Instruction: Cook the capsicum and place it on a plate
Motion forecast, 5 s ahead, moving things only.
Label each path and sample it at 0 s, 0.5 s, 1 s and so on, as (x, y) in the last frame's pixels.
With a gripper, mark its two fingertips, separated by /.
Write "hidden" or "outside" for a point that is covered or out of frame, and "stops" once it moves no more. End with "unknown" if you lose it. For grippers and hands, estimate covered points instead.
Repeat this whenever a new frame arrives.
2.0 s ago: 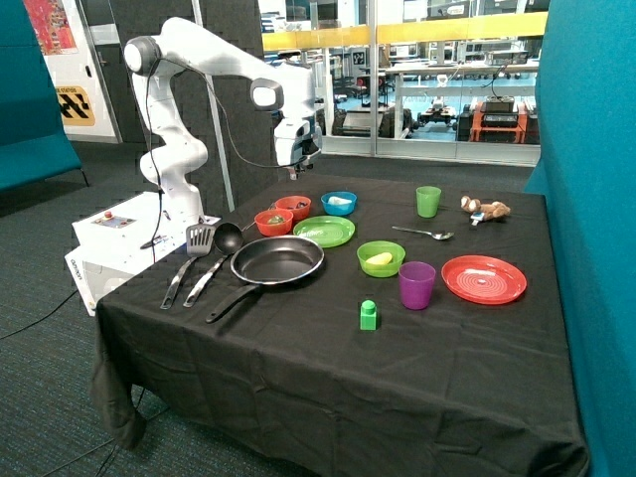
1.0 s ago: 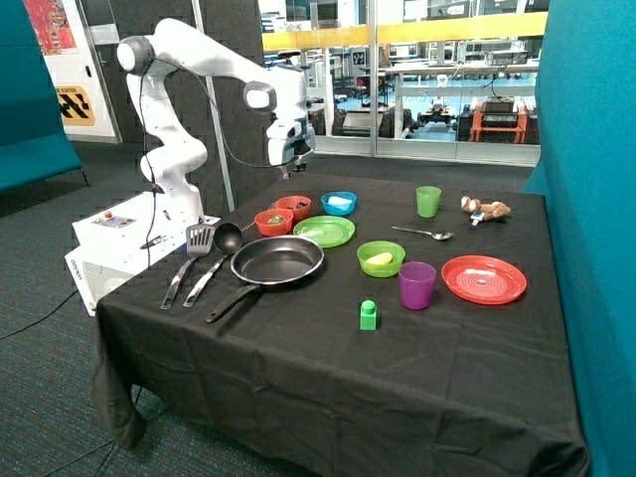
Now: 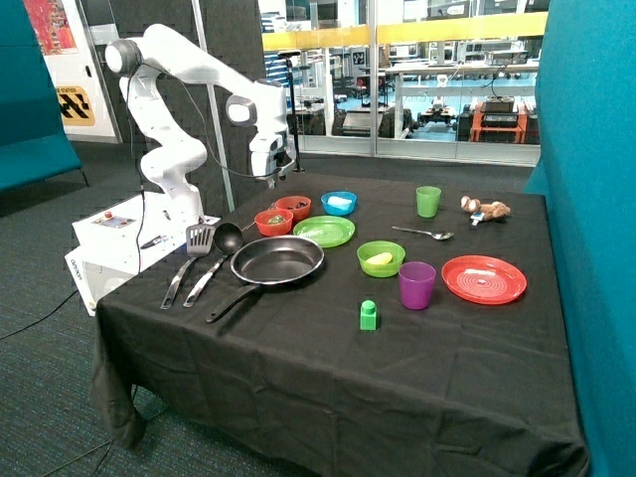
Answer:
gripper: (275, 187)/(283, 181) (270, 193)/(276, 188) (269, 201)/(275, 195) (270, 206)/(276, 199) (268, 209)/(275, 203) (267, 213)/(275, 205) (268, 219)/(276, 211) (270, 220)/(277, 213) stops

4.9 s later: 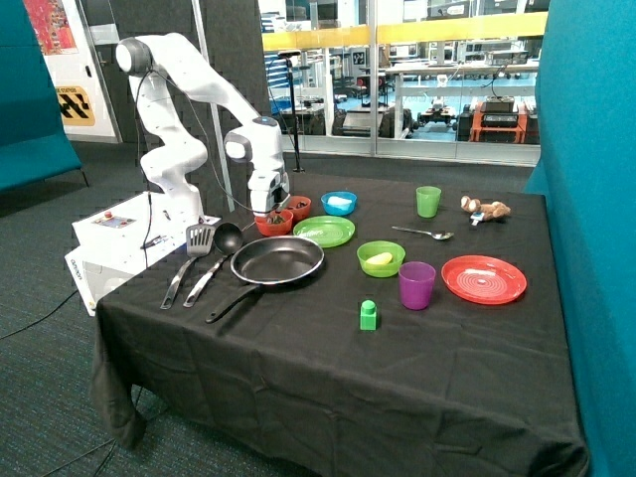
green capsicum: (276, 223) (276, 223) (276, 223) (276, 223) (276, 223) (277, 216) (278, 209) (279, 203) (279, 207) (279, 214) (278, 227)
gripper: (271, 222)/(278, 215) (274, 225)/(281, 217) (277, 228)/(284, 221) (278, 229)/(285, 222) (278, 229)/(284, 222) (278, 224)/(284, 218) (279, 213)/(286, 207) (279, 208)/(287, 202) (277, 211)/(288, 205) (273, 219)/(286, 213) (272, 233)/(286, 227)

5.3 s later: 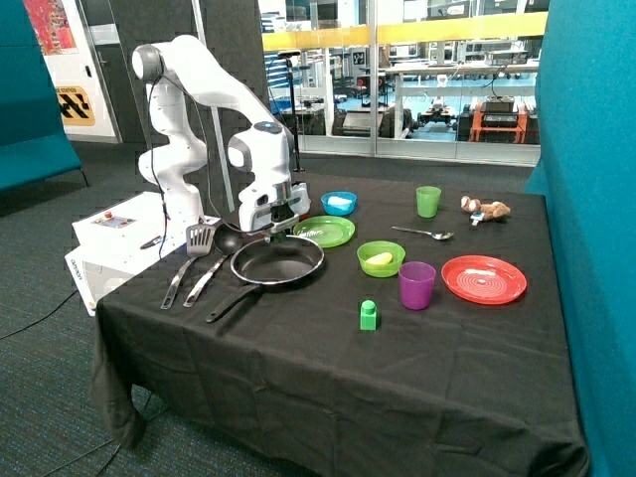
green capsicum: (277, 236) (277, 246) (274, 250) stops
gripper: (271, 240)/(286, 234) (269, 250)/(284, 244) (268, 256)/(282, 250) (264, 258)/(279, 251) (263, 259)/(278, 252) (265, 259)/(279, 252) (268, 256)/(283, 249) (265, 254)/(280, 247) (260, 248)/(283, 238) (265, 236)/(286, 225) (273, 219)/(291, 208)

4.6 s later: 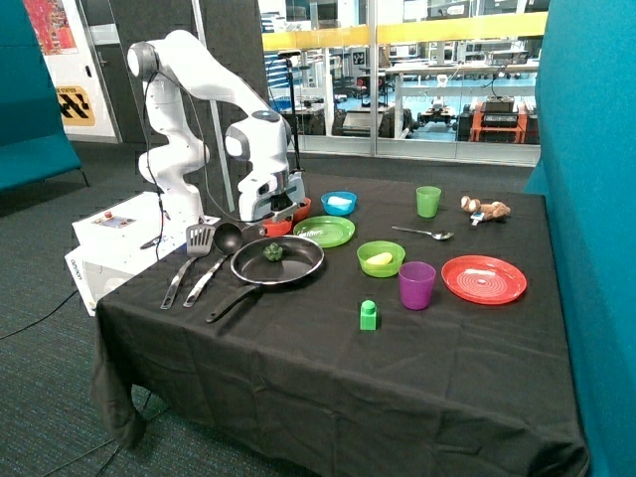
gripper: (266, 233)/(287, 222) (276, 215)/(293, 204) (294, 196)/(304, 187) (306, 187)/(314, 179) (311, 180)/(320, 172) (313, 179)/(323, 172) (317, 179)/(328, 172) (319, 183)/(333, 176) (310, 191)/(327, 185) (294, 201)/(314, 195) (281, 211)/(302, 204)

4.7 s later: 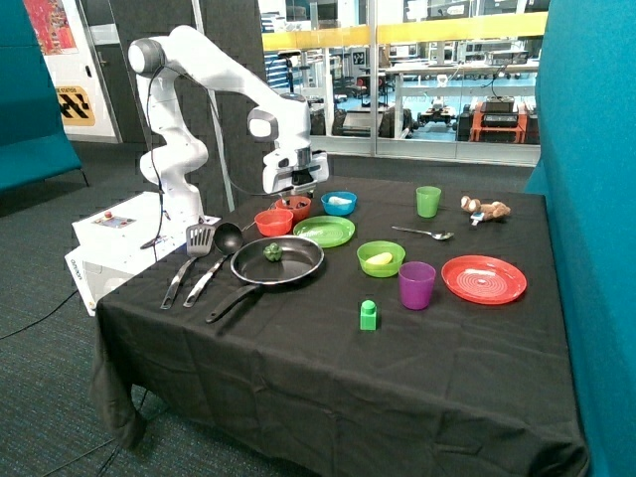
gripper: (289, 205)/(309, 199) (277, 214)/(299, 208) (268, 224)/(291, 218) (260, 234)/(283, 228) (256, 244)/(279, 237) (254, 251)/(277, 244) (255, 256)/(275, 250) (261, 256)/(280, 250) stops

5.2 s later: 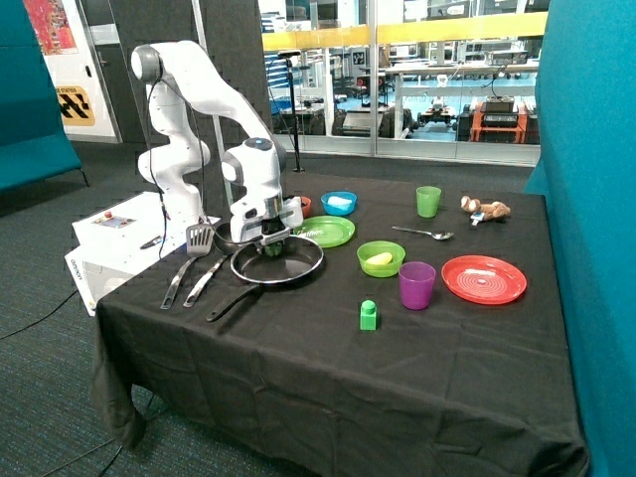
green capsicum: (273, 247) (281, 236) (289, 225) (298, 214) (308, 205) (320, 209) (340, 230) stops
gripper: (263, 251)/(279, 246) (269, 241)/(284, 236) (280, 229)/(294, 223) (289, 217)/(302, 212) (301, 207)/(312, 202) (312, 209)/(321, 204) (318, 214)/(322, 211) (318, 217)/(321, 215) (317, 214)/(317, 214) (312, 210)/(312, 210) (303, 206)/(309, 202)

